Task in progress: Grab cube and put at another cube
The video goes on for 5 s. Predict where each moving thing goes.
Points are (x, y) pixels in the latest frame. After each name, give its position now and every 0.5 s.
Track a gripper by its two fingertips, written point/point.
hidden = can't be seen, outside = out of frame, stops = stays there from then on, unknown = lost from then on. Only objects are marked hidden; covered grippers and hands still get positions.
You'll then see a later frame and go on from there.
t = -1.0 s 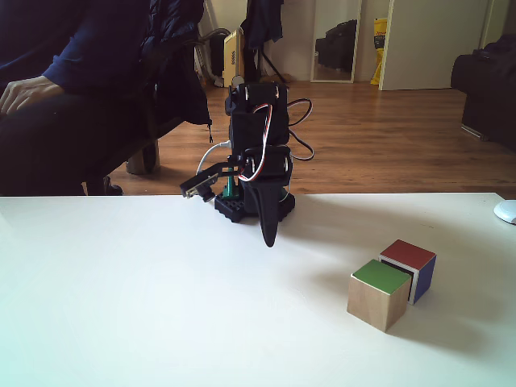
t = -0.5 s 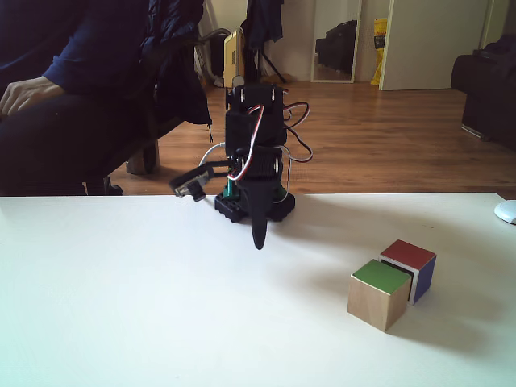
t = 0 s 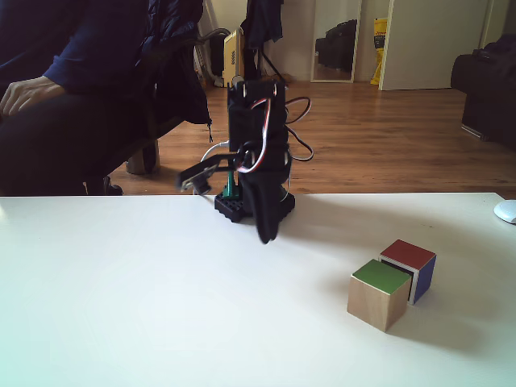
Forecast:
green-topped wooden cube: (380, 294) (380, 294) (380, 294) (380, 294) (380, 294) (379, 294) (372, 293) (379, 283) (401, 245) (408, 217) (406, 218)
gripper: (265, 246)/(269, 244) (292, 210)/(317, 204) (343, 215)/(394, 226) (355, 257)/(407, 285) (371, 267)/(425, 296) (358, 276)/(406, 306) (355, 283)/(395, 310) (357, 289)/(389, 311) (385, 246)/(420, 265) (388, 216)/(424, 230) (390, 215)/(425, 229)

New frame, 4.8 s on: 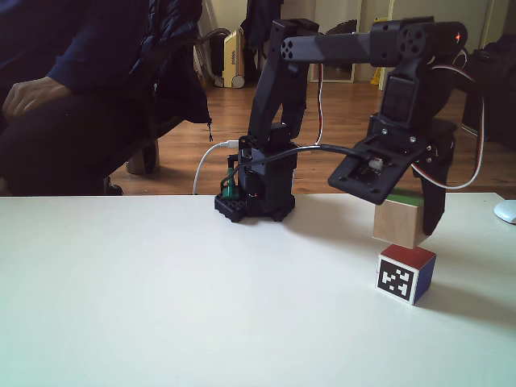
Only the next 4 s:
green-topped wooden cube: (403, 217) (411, 219) (410, 228) (411, 236) (414, 237) stops
gripper: (386, 217)/(421, 232) (393, 217)/(428, 232) (389, 231)/(423, 248) (393, 235)/(428, 253) (395, 237)/(435, 257) (397, 229)/(450, 255) (394, 186)/(455, 200) (297, 164)/(324, 146) (265, 204)/(269, 189)

